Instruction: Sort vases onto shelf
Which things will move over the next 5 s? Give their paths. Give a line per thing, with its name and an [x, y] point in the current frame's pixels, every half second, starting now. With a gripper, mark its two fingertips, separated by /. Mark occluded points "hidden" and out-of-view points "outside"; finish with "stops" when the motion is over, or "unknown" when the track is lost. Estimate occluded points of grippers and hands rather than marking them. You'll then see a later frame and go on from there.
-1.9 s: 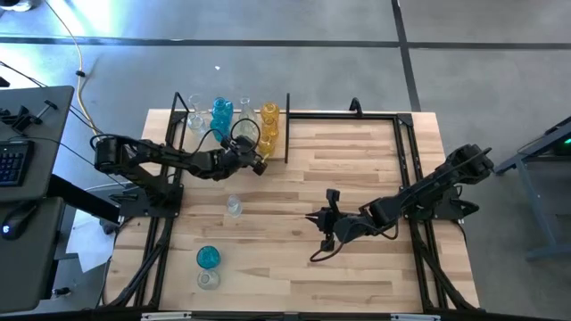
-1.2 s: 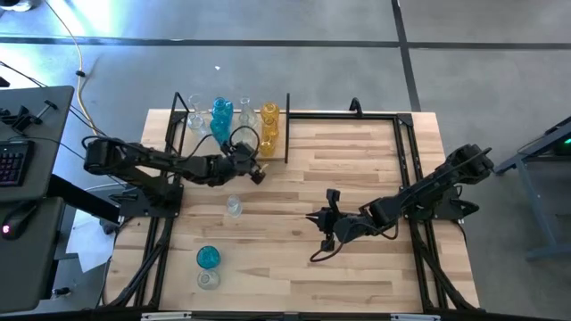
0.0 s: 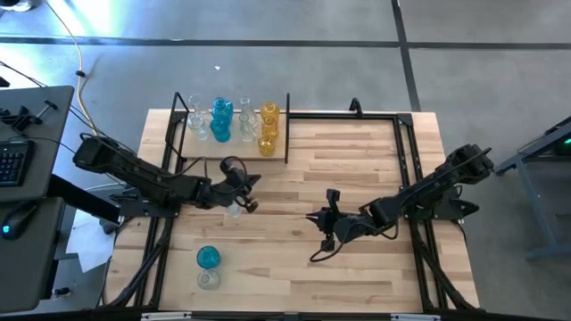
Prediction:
robot's left gripper: [261, 176]/[261, 176] [260, 184]/[260, 184] [253, 186]/[253, 186] [247, 194]/[247, 194] [245, 208]/[245, 208] [224, 240]/[224, 240] [209, 261]/[208, 263] [206, 271]/[203, 281] [208, 272]/[206, 279] [208, 276]/[208, 277] [226, 258]/[226, 259]
robot's right gripper: [306, 216]/[306, 216] [306, 217]/[306, 217] [299, 224]/[299, 224] [286, 228]/[286, 222] stops

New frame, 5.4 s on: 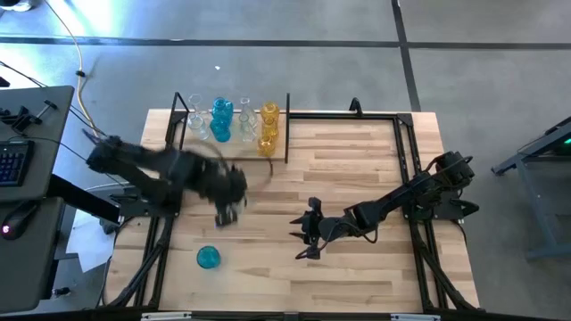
round clear glass vase: [238, 204] [244, 147] [246, 138] [247, 136] [247, 136] [247, 138] [247, 140] [247, 141] [246, 142] [246, 142] hidden
robot's left gripper: [235, 200]/[235, 200] [237, 149]/[238, 149] [237, 136]/[238, 136] [239, 136]/[239, 136] [239, 136]/[239, 136] [239, 136]/[240, 137] [240, 138]/[240, 138] [242, 137]/[243, 138] [241, 136]/[243, 138] [242, 128]/[246, 132] [238, 146]/[239, 148]

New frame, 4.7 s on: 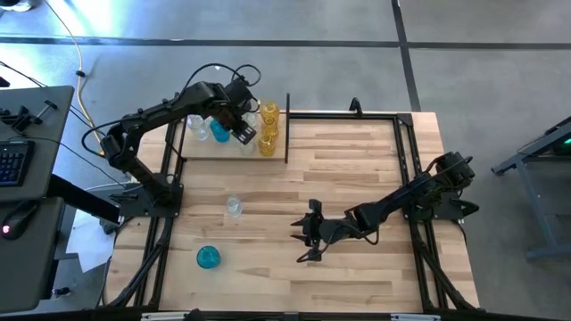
round teal glass vase: [208, 257] [208, 257] [208, 257] [208, 257] [208, 257] [208, 257] [208, 257] [208, 257] hidden hidden [211, 191]
robot's left gripper: [239, 128]/[243, 132] [248, 157]/[248, 158] [248, 153]/[248, 153] [247, 149]/[247, 149] [247, 152]/[247, 152] [243, 192]/[243, 192] [220, 246]/[220, 249] [208, 253]/[206, 263] [208, 248]/[207, 256] [209, 251]/[208, 252] [210, 218]/[210, 218]

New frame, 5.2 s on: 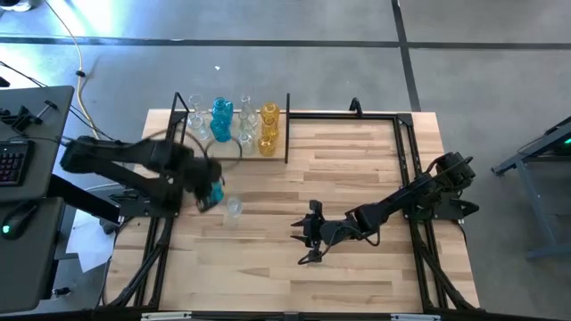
round teal glass vase: [211, 191] [219, 161] [224, 164] [228, 178] [228, 179] [229, 181] [230, 183] [231, 182] [232, 182] [234, 182] [236, 182]
robot's left gripper: [210, 194]/[210, 194] [220, 158]/[220, 159] [219, 162]/[219, 162] [224, 182]/[224, 182] [225, 181]/[225, 181] [223, 177]/[226, 179] [223, 174]/[227, 180] [224, 176]/[230, 188] [228, 175]/[232, 185] [229, 177]/[232, 183] [232, 174]/[238, 184]

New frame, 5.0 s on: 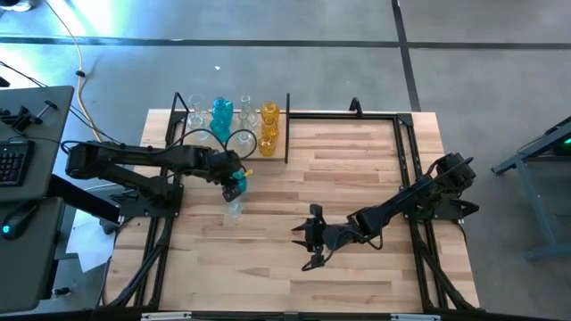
round teal glass vase: [236, 182] [236, 181] [231, 166] [225, 151] [223, 144] [222, 143] [221, 143] [220, 143] hidden [220, 143] [220, 143]
robot's left gripper: [232, 174]/[238, 184] [236, 173]/[240, 181] [230, 166]/[233, 173] [222, 143]/[228, 148] [219, 139]/[225, 144] [221, 140]/[227, 144] [219, 138]/[227, 144] [217, 129]/[226, 137] [229, 155]/[231, 159] [226, 152]/[226, 152] [225, 150]/[225, 150]

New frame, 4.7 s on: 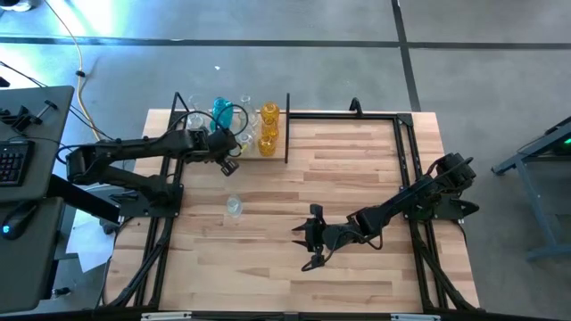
small clear glass vase: [234, 206] [234, 206] [234, 206] [234, 206] hidden hidden [234, 206] [234, 206] [234, 202] [233, 198] [227, 196]
robot's left gripper: [225, 150]/[225, 150] [229, 160]/[229, 160] [230, 194]/[231, 194] [227, 197]/[234, 203] [227, 197]/[236, 207] [226, 199]/[231, 206] [224, 198]/[226, 203] [224, 196]/[228, 202] [223, 189]/[229, 199] [225, 188]/[231, 196] [220, 190]/[223, 197]

